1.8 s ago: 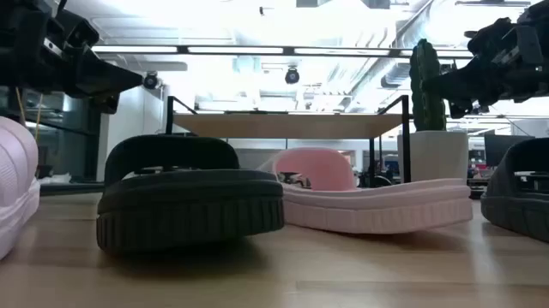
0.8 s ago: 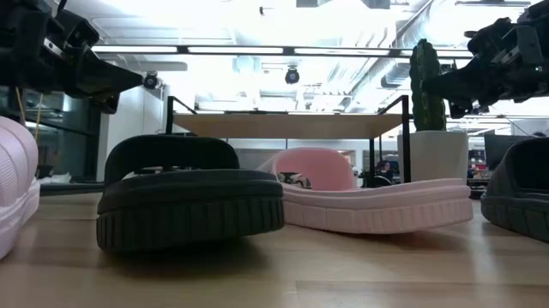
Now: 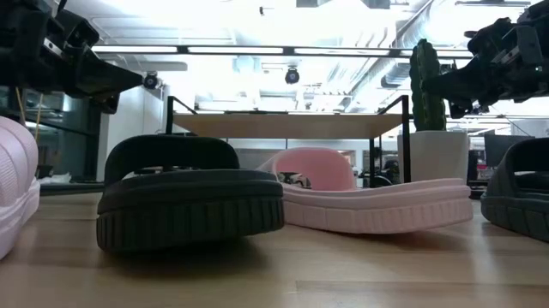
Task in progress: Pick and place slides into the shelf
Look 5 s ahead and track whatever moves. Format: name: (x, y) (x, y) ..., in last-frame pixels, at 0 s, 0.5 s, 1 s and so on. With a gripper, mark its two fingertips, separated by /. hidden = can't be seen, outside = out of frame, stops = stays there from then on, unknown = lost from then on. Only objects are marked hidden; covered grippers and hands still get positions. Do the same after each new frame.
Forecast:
robot's left gripper: (144, 72)/(144, 72) (144, 72)/(144, 72) (144, 72)/(144, 72) (144, 72)/(144, 72) (144, 72)/(144, 72) (145, 73)/(145, 72) (150, 69)/(150, 69) (141, 19)/(141, 19) outside outside outside
robot's right gripper: (419, 88)/(419, 88) (419, 88)/(419, 88) (419, 88)/(419, 88) (418, 89)/(418, 89) (418, 89)/(418, 89) (419, 87)/(419, 87) (419, 90)/(418, 90) (427, 38)/(427, 38) outside outside outside

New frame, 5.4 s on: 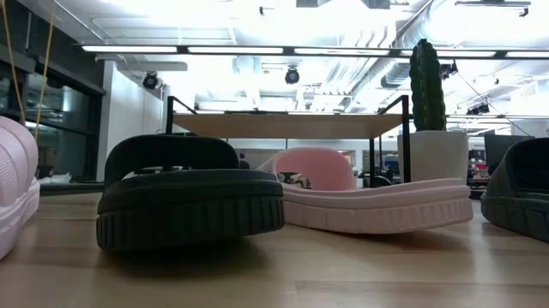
robot's right gripper: outside outside outside outside (532, 3)/(532, 3) outside outside outside outside/(543, 131) outside/(531, 125) outside/(542, 150)

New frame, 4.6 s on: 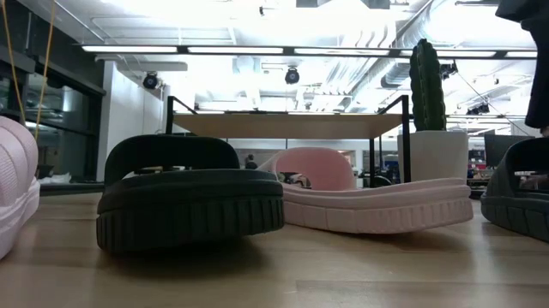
black slide sandal: (530, 190) (529, 190) (529, 189) (528, 178) (522, 153) (501, 84) (459, 43) (415, 32) (388, 22) (381, 23) (367, 35)
robot's right gripper: outside/(534, 125) outside/(540, 153) outside/(539, 157) (537, 154)/(536, 153) (516, 129)/(516, 129) (483, 67)/(483, 67) (422, 39)/(422, 39) (377, 12)/(377, 12) (370, 15)/(370, 15) (370, 17)/(370, 17) (353, 31)/(353, 31)

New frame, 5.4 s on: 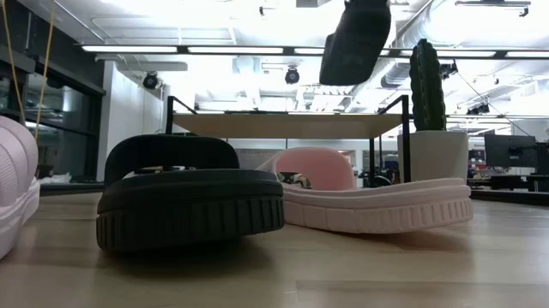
black slide sandal: (356, 46) (358, 77) (361, 91) (367, 96) (370, 97) (370, 99) (370, 100) (372, 102) stops
robot's right gripper: (343, 47)/(343, 47) (346, 73)/(346, 73) (350, 88)/(350, 88) (353, 91)/(353, 91) (352, 94)/(352, 94) (354, 100)/(354, 100) (358, 104)/(358, 104) (359, 107)/(359, 106) (364, 111)/(362, 106) (364, 107)/(361, 102) (366, 106)/(363, 101)

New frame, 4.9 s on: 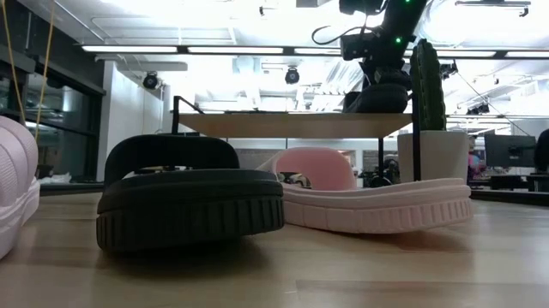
robot's left gripper: outside outside outside outside outside outside outside (163, 23)/(163, 22) (148, 73)/(147, 46) (144, 98)/(143, 65) (143, 122)/(140, 86)
robot's right gripper: (366, 107)/(363, 102) (366, 95)/(364, 90) (365, 87)/(363, 82) (361, 73)/(359, 67) (347, 29)/(343, 26) (340, 33)/(335, 30) (345, 24)/(339, 21) stops

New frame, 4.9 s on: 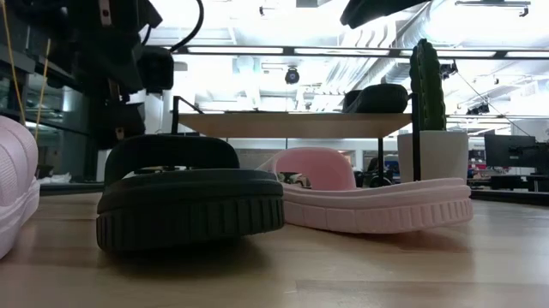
black slide sandal: (185, 195) (185, 195) (185, 195) (185, 195) (196, 200) (198, 198) (198, 200) (199, 205) (201, 210) (202, 212) (241, 142)
robot's left gripper: (142, 119)/(140, 83) (145, 143)/(143, 111) (150, 147)/(149, 115) (147, 170)/(147, 138) (147, 157)/(144, 120) (147, 161)/(145, 125) (152, 163)/(150, 123) (152, 147)/(151, 134) (153, 143)/(152, 137) (156, 135)/(156, 134) (168, 95)/(168, 93)
robot's right gripper: (349, 25)/(342, 23) (353, 20)/(345, 18) (354, 18)/(346, 15) (353, 17)/(346, 14) (353, 16)/(346, 14) (353, 16)/(345, 14) (352, 15)/(345, 13) (351, 14)/(344, 12) (351, 14)/(344, 12) (351, 13)/(344, 12) (346, 14)/(341, 11)

